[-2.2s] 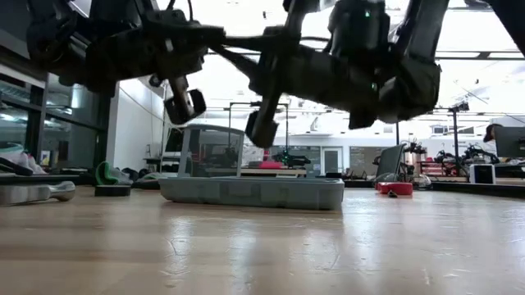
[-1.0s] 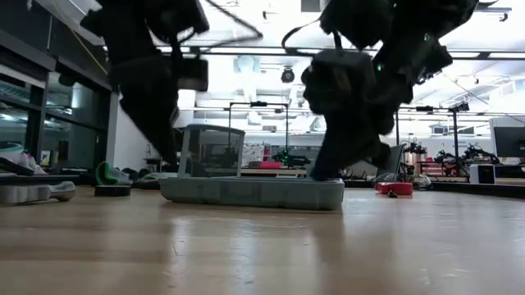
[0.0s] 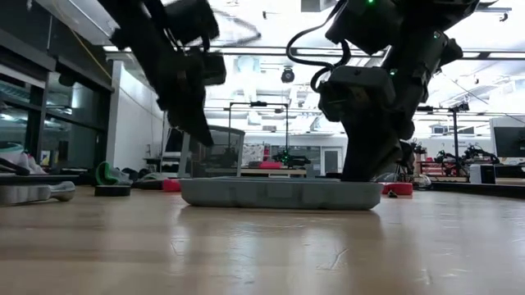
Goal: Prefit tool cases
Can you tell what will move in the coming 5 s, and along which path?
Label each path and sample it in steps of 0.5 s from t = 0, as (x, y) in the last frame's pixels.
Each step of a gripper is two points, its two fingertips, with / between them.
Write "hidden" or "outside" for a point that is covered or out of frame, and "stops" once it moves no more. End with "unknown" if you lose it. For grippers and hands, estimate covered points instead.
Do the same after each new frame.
flat red bit holder: hidden hidden hidden (166, 194) (144, 195) (122, 196) (108, 197) (108, 197) (108, 197) (127, 180) (183, 153)
robot's left gripper: (213, 146)/(213, 146) (209, 170)/(209, 170) (201, 189)/(201, 189) (140, 190)/(140, 190) (121, 169)/(121, 169) (129, 152)/(135, 145) (101, 200)/(117, 197) (96, 210)/(106, 212) (95, 212)/(96, 213) (111, 181)/(111, 180) (185, 148)/(184, 146)
robot's right gripper: (345, 194)/(345, 194) (342, 193)/(342, 193) (343, 193)/(343, 193) (345, 194)/(345, 194) (345, 194)/(345, 194) (340, 192)/(340, 192) (339, 192)/(339, 192) (339, 192)/(339, 192) (339, 192)/(339, 192) (333, 174)/(333, 174) (324, 161)/(324, 161)

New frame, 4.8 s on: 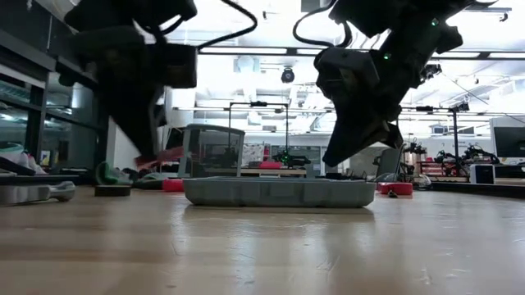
grey plastic tool case: (280, 193) (280, 193) (269, 193) (260, 193) (251, 192) (244, 192) (244, 192) (244, 192) (244, 192) (244, 192) (258, 192)
flat red bit holder: (159, 157) (220, 147) (218, 165) (216, 179) (213, 179) (212, 179) (212, 179) (212, 179) (212, 179) (212, 179) (222, 179)
robot's left gripper: (157, 164)/(156, 162) (220, 151)/(218, 150) (213, 187)/(211, 186) (214, 184)/(210, 184) (205, 185)/(198, 185) (195, 165)/(191, 165) (168, 150)/(168, 149) (143, 173)/(143, 173) (139, 175)/(139, 175) (143, 196)/(143, 196) (164, 194)/(164, 194)
robot's right gripper: (329, 165)/(329, 165) (310, 153)/(310, 153) (308, 152)/(308, 152) (308, 152)/(308, 152) (308, 152)/(308, 152) (308, 152)/(308, 152) (291, 134)/(291, 134) (285, 147)/(285, 147) (277, 139)/(277, 139) (266, 153)/(266, 153) (271, 159)/(271, 159)

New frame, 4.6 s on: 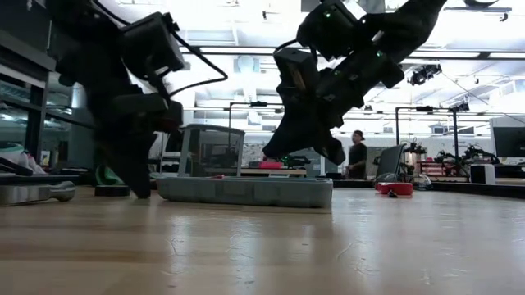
grey plastic tool case: (244, 192) (261, 192) (279, 192) (289, 193) (289, 193) (289, 193) (293, 193) stops
flat red bit holder: (212, 179) (225, 179) (238, 179) (245, 179) stops
black tape roll: (112, 191) (105, 188) (98, 186) (86, 187) (71, 193) stops
robot's left gripper: (148, 199)/(148, 199) (171, 190)/(171, 190) (191, 201)/(191, 201) stops
robot's right gripper: (267, 154)/(267, 154) (273, 161)/(273, 161) (273, 161)/(273, 161) (260, 159)/(260, 159) (260, 177)/(260, 177) (257, 184)/(257, 184) stops

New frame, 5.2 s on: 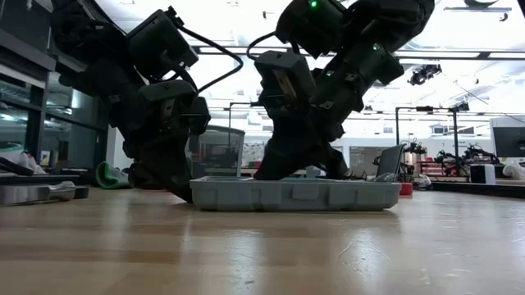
grey plastic tool case: (295, 194) (295, 194) (305, 195) stops
robot's left gripper: (193, 203)/(193, 203) (193, 203)/(193, 203) (190, 205)/(190, 205) (182, 200)/(182, 200) (220, 150)/(220, 150) (223, 146)/(223, 146) (221, 145)/(221, 145) (221, 145)/(221, 145) (219, 147)/(219, 147) (217, 150)/(217, 150) (214, 152)/(214, 152)
robot's right gripper: (261, 183)/(261, 183) (262, 184)/(262, 184) (273, 182)/(273, 182) (273, 175)/(273, 175) (268, 170)/(268, 170) (262, 165)/(262, 165) (262, 166)/(262, 166) (264, 170)/(264, 170) (259, 170)/(259, 170) (260, 179)/(260, 179) (255, 165)/(255, 165)

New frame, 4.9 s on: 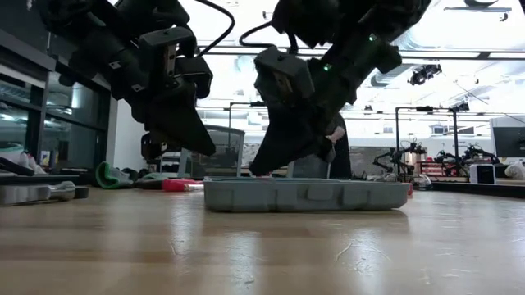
flat red bit holder: (256, 180) (254, 180) (252, 180) (249, 179) (248, 179) (246, 179) (244, 179) (244, 181) hidden hidden hidden
robot's left gripper: (214, 152)/(214, 152) (212, 126)/(212, 126) (250, 176)/(250, 176) (240, 194)/(240, 194) (239, 184)/(239, 184) (244, 169)/(244, 169) (232, 168)/(232, 168) (231, 170)/(231, 170) (222, 184)/(222, 184) (220, 187)/(220, 187) (219, 188)/(219, 188)
robot's right gripper: (256, 174)/(256, 174) (271, 168)/(271, 168) (272, 184)/(272, 184) (260, 175)/(260, 175) (256, 173)/(256, 173) (258, 181)/(258, 181) (255, 180)/(255, 180) (256, 181)/(256, 181) (258, 176)/(258, 176) stops

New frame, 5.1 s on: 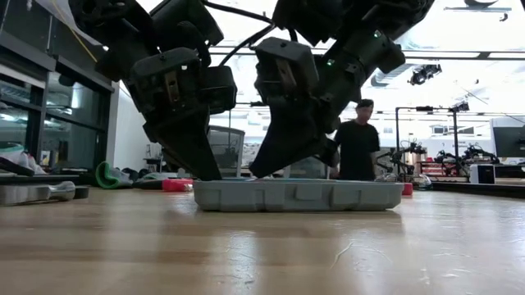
grey plastic tool case: (298, 195) (298, 195) (298, 195) (298, 195) (295, 195) (292, 195) (288, 194) (288, 194) (286, 194) (255, 193) (255, 193)
robot's right gripper: (258, 174)/(258, 174) (266, 181)/(266, 181) (259, 180)/(259, 180) (264, 182)/(264, 182) (253, 186)/(253, 186) (259, 169)/(259, 169) (264, 179)/(264, 179) (263, 180)/(263, 180) (259, 187)/(259, 187) (257, 182)/(257, 182) (257, 180)/(257, 180)

